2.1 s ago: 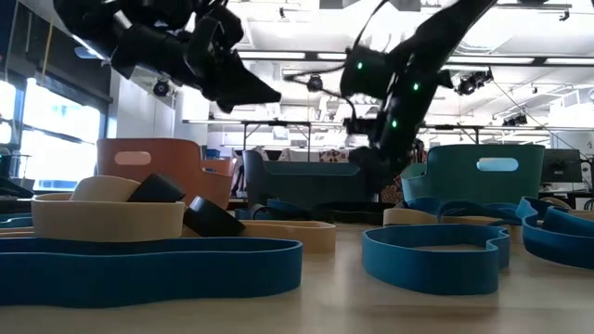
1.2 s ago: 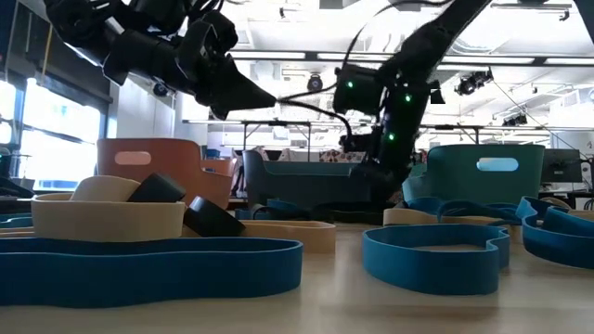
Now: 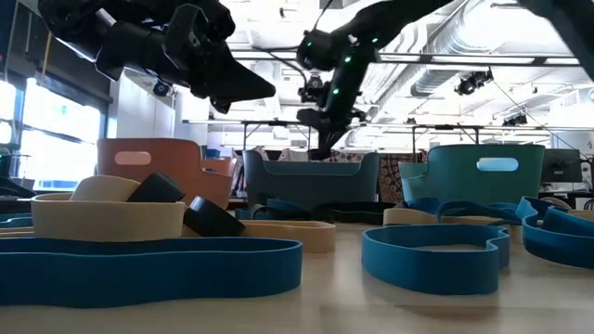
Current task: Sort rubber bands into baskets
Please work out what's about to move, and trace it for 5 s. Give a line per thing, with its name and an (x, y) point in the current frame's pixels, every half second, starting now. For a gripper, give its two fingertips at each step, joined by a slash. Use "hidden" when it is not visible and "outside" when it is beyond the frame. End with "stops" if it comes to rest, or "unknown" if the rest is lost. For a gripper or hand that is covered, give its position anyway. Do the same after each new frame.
robot's left gripper: (274, 91)/(274, 91) (274, 93)/(274, 93) (274, 92)/(274, 92) (274, 93)/(274, 93) (272, 97)/(272, 97) (272, 99)/(272, 99) (259, 99)/(259, 99) (201, 117)/(201, 117) (119, 141)/(117, 140) (92, 172)/(81, 168) (95, 219)/(86, 220)
robot's right gripper: (321, 154)/(321, 154) (315, 187)/(315, 187) (314, 193)/(317, 192) (310, 176)/(311, 176) (295, 171)/(295, 171) (328, 139)/(328, 139) (332, 139)/(332, 139) (333, 136)/(333, 136) stops

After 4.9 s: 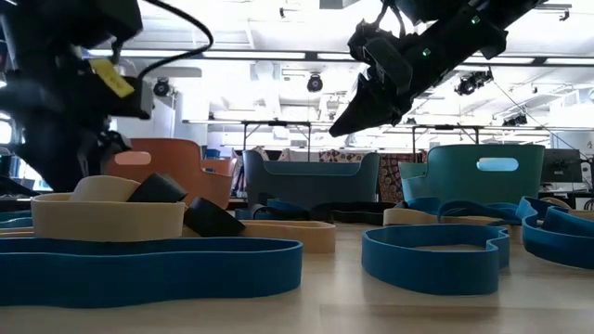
blue rubber band: (39, 222) (39, 222) (39, 222) (43, 220) (47, 218) (148, 162) (216, 124) (199, 132) (188, 139) hidden hidden
robot's left gripper: (95, 213)/(85, 213) (97, 220)/(92, 221) (116, 193)/(114, 193) (108, 214)/(96, 216) (112, 213)/(111, 213) (190, 137)/(190, 137) (220, 94)/(220, 94) (195, 111)/(195, 111) (183, 136)/(183, 136) (182, 159)/(182, 159) (178, 185)/(178, 186)

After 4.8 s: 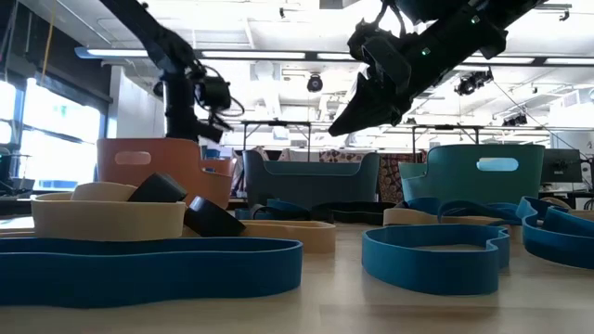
beige rubber band: (108, 217) (108, 217) (108, 217) (108, 217) (108, 217) (108, 217) (108, 217) (112, 217) (133, 210) (215, 176) (284, 145)
robot's left gripper: (182, 181)/(182, 181) (183, 176)/(184, 180) (204, 143)/(205, 143) (213, 132)/(212, 131) (196, 134)/(194, 133) (151, 135)/(145, 133) (154, 189)/(130, 188) (149, 193)/(124, 192) (157, 176)/(156, 176) (245, 111)/(245, 111) (275, 86)/(275, 86)
robot's right gripper: (331, 133)/(331, 133) (331, 133)/(331, 133) (331, 133)/(331, 133) (325, 125)/(325, 125) (318, 99)/(318, 99) (315, 63)/(316, 71) (314, 60)/(315, 73) (314, 61)/(315, 74) (315, 61)/(315, 73) (314, 61)/(315, 74) (296, 78)/(303, 93)

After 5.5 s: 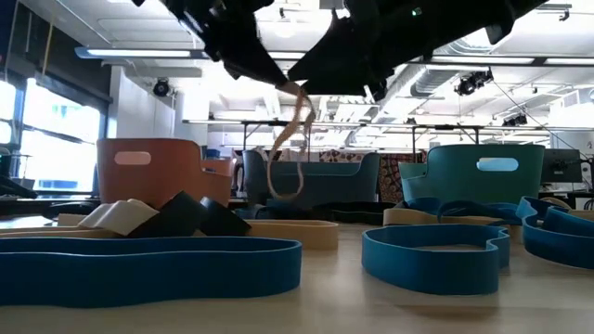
beige rubber band: (290, 141) (321, 134) (331, 126) (341, 124) (388, 109) hidden hidden hidden hidden hidden hidden
robot's left gripper: (285, 83)/(285, 83) (290, 83)/(290, 83) (290, 84)/(290, 82) (302, 85)/(304, 81) (300, 81)/(300, 72) (295, 62)/(294, 52) (295, 62)/(294, 53) (294, 63)/(294, 54) (293, 64)/(291, 56) (260, 46)/(259, 45) (188, 82)/(184, 80)
robot's right gripper: (291, 76)/(301, 89) (302, 89)/(304, 91) (304, 91)/(304, 91) (314, 85)/(314, 85) (364, 74)/(364, 74) (413, 94)/(413, 94) (444, 159)/(444, 159) (460, 180)/(462, 180) (443, 166)/(452, 163) (416, 142)/(416, 142) (390, 116)/(390, 116)

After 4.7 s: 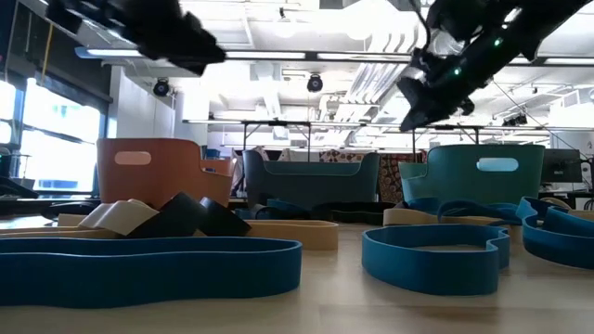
robot's left gripper: (224, 57)/(223, 56) (158, 99)/(148, 95) (54, 114)/(13, 100) outside outside outside outside outside outside outside outside
robot's right gripper: (400, 129)/(400, 129) (388, 110)/(388, 110) (374, 122)/(374, 122) stops

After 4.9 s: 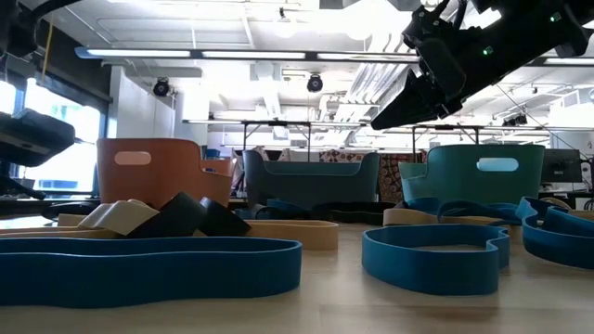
black rubber band: hidden (50, 154) (229, 128) (271, 137) (294, 152) (289, 171) hidden hidden hidden hidden hidden
robot's left gripper: outside (43, 153)/(43, 153) (231, 129)/(231, 129) (282, 123)/(282, 123) (297, 160)/(297, 160) (294, 184)/(294, 184) (289, 188)/(289, 188) (288, 187)/(289, 187) (307, 144)/(308, 144) (343, 124)/(344, 124) (332, 106)/(333, 105)
robot's right gripper: (373, 126)/(373, 126) (373, 126)/(373, 126) (373, 126)/(373, 126) (373, 126)/(373, 126) (374, 128)/(374, 128) (374, 129)/(374, 129) (374, 129)/(374, 129) (374, 129)/(374, 129) (375, 130)/(375, 131) (390, 137)/(390, 141) (501, 124)/(484, 132)

